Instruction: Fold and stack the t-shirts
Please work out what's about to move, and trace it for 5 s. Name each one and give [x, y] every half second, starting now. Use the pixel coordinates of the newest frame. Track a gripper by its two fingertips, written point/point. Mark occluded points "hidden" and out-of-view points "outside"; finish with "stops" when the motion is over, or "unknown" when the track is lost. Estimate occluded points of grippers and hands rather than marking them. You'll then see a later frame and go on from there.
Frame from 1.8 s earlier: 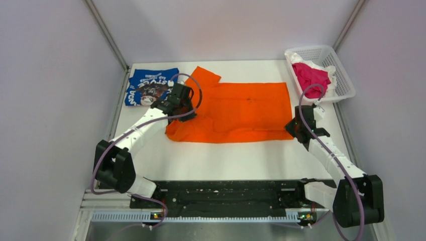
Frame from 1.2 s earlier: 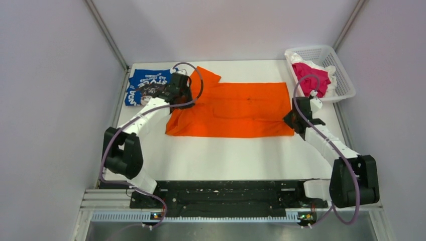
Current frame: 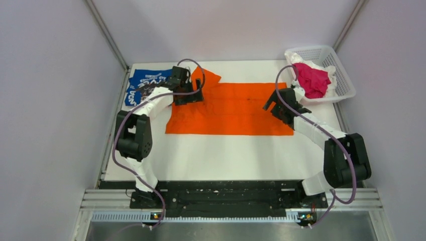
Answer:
orange t-shirt: [230, 107] [230, 115] [229, 125] [230, 130] [231, 136] [232, 138] stops
robot's left gripper: [187, 103]/[203, 100] [189, 119]/[204, 113] [188, 144]/[203, 136] [187, 152]/[202, 144] [180, 153]/[197, 145] [181, 102]/[198, 96] [183, 85]/[197, 83] [190, 93]/[196, 93] [193, 95]/[197, 94] [196, 98]/[196, 98] [198, 99]/[198, 99]
robot's right gripper: [267, 106]/[283, 115] [260, 117]/[276, 125] [266, 134]/[282, 144] [269, 143]/[285, 153] [270, 139]/[286, 149] [274, 110]/[290, 121] [275, 109]/[291, 120] [272, 113]/[288, 123] [273, 113]/[289, 123] [276, 104]/[293, 112] [279, 99]/[293, 103]

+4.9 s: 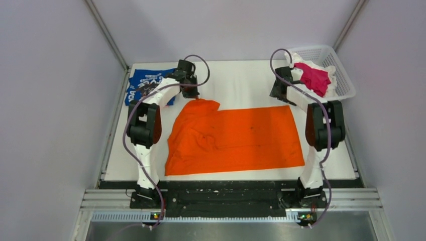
orange t-shirt: [232, 139] [233, 140] [234, 140] [235, 141] [236, 143] [238, 146] [239, 148] [238, 149] [236, 150] [237, 144] [236, 130]
robot's left gripper: [198, 98]/[198, 98] [199, 107]/[199, 107] [199, 109]/[199, 109] [196, 111]/[196, 111] [192, 120]/[192, 120] [188, 131]/[188, 131] [185, 147]/[185, 147] [184, 160]/[187, 159] [181, 160]/[197, 155] [198, 145]/[213, 136] [215, 96]/[228, 87]
robot's right gripper: [278, 97]/[293, 102] [281, 101]/[292, 104] [287, 107]/[290, 108] [289, 108]/[289, 108] [292, 109]/[292, 109] [296, 109]/[296, 109] [294, 111]/[294, 111] [296, 125]/[302, 128] [287, 115]/[304, 127] [256, 125]/[272, 131] [246, 133]/[262, 139]

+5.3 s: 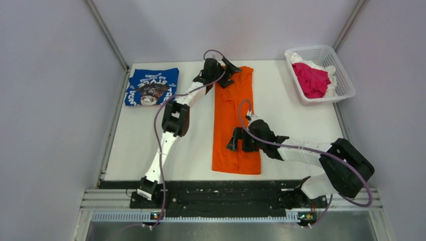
orange t-shirt: [236, 121] [232, 117] [232, 117] [232, 117] [232, 117] [232, 117] [232, 117] [232, 118] [232, 111] [232, 105] [232, 101]
robot's left gripper: [233, 82]/[240, 71] [229, 79]/[237, 68] [219, 74]/[235, 67] [199, 143]/[216, 139] [200, 163]/[211, 160] [209, 164]/[213, 162] [212, 164]/[212, 164] [214, 168]/[214, 168] [222, 147]/[222, 147] [215, 116]/[215, 116] [213, 105]/[213, 105]
robot's right gripper: [227, 147]/[241, 147] [224, 144]/[239, 142] [245, 138]/[261, 139] [254, 154]/[270, 156] [252, 160]/[260, 161] [253, 161]/[260, 162] [253, 163]/[257, 164] [252, 166]/[252, 166] [249, 148]/[249, 148] [251, 121]/[251, 121] [249, 109]/[249, 109]

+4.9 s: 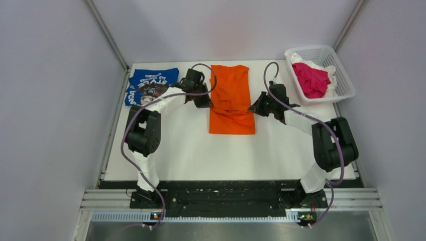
orange t-shirt: [232, 101] [232, 100] [232, 100] [232, 100] [232, 100] [232, 100] [232, 100] [232, 100] [230, 110] [228, 123] [228, 125]
robot's left gripper: [213, 106]/[213, 106] [213, 102]/[213, 102] [210, 101]/[218, 96] [201, 108]/[215, 102] [203, 129]/[217, 124] [210, 129]/[212, 128] [212, 129]/[212, 129] [212, 129]/[212, 129] [209, 140]/[209, 140] [200, 139]/[200, 139] [194, 133]/[194, 133]
robot's right gripper: [249, 109]/[249, 109] [251, 105]/[251, 105] [248, 100]/[255, 103] [249, 100]/[262, 106] [249, 120]/[263, 127] [248, 123]/[261, 129] [248, 127]/[257, 131] [251, 129]/[252, 130] [251, 137]/[251, 137] [247, 132]/[247, 132] [246, 125]/[246, 125]

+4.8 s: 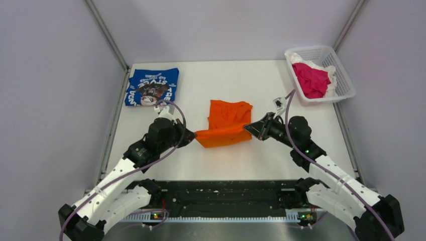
orange t-shirt: [228, 125] [227, 125] [228, 122] [228, 118] [228, 116] [228, 116] [228, 115] [228, 114] [228, 114] [229, 114] [234, 114]
robot's left gripper: [195, 135]/[195, 135] [196, 126]/[196, 126] [200, 106]/[200, 106] [206, 97]/[206, 97] [205, 98]/[210, 95] [205, 97]/[218, 91] [210, 100]/[222, 94] [206, 100]/[220, 93] [198, 106]/[214, 99] [205, 113]/[220, 109] [216, 111]/[222, 110]
robot's right gripper: [244, 125]/[245, 125] [249, 124]/[249, 124] [251, 112]/[251, 112] [252, 106]/[252, 106] [248, 100]/[253, 104] [242, 94]/[253, 99] [234, 98]/[245, 104] [237, 90]/[249, 96] [270, 88]/[285, 96] [281, 101]/[297, 111] [281, 104]/[297, 114]

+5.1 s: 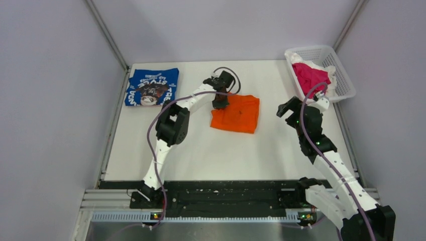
orange t-shirt: [236, 114] [219, 109] [192, 93] [168, 77] [167, 73] [164, 74] [157, 84] stops
robot's left gripper: [221, 109]/[221, 109] [204, 100]/[204, 100] [174, 75]/[174, 75] [163, 65]/[164, 65] [161, 58]/[161, 58] [155, 64]/[155, 64] [141, 75]/[141, 75] [131, 76]/[144, 78] [129, 73]/[147, 70] [154, 60]/[169, 53] [172, 78]/[183, 69]

